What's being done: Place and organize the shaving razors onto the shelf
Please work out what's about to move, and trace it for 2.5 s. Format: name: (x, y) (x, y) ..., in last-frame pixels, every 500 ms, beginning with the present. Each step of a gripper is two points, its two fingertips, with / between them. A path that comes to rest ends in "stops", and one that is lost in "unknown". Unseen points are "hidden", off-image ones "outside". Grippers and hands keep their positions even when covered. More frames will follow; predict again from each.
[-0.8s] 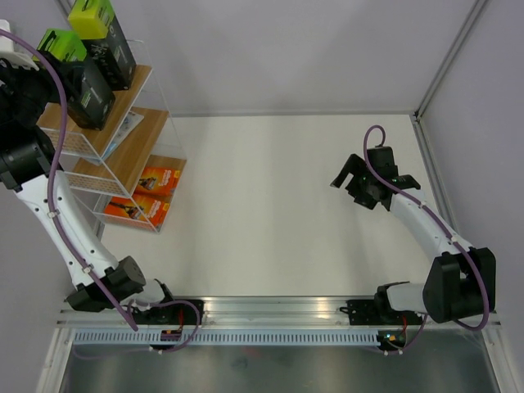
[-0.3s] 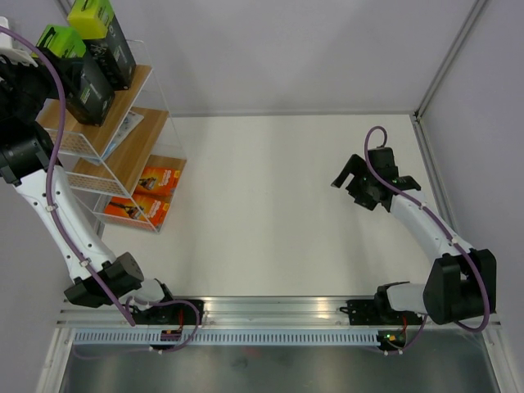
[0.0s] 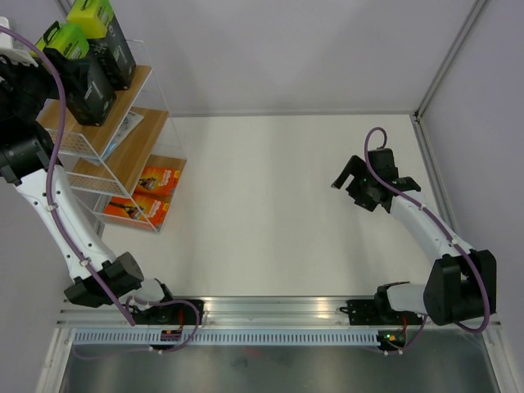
robot's left gripper: (51, 55)/(86, 59) (26, 55)/(70, 52) (60, 110)/(105, 106) (177, 177)/(198, 175) (196, 209)/(216, 209) (193, 209)/(214, 209)
robot's right gripper: (333, 185)/(355, 200) (327, 180)/(348, 194) (312, 169)/(331, 179) (330, 152)/(351, 156) (346, 182)/(367, 190) (353, 176)/(374, 186)

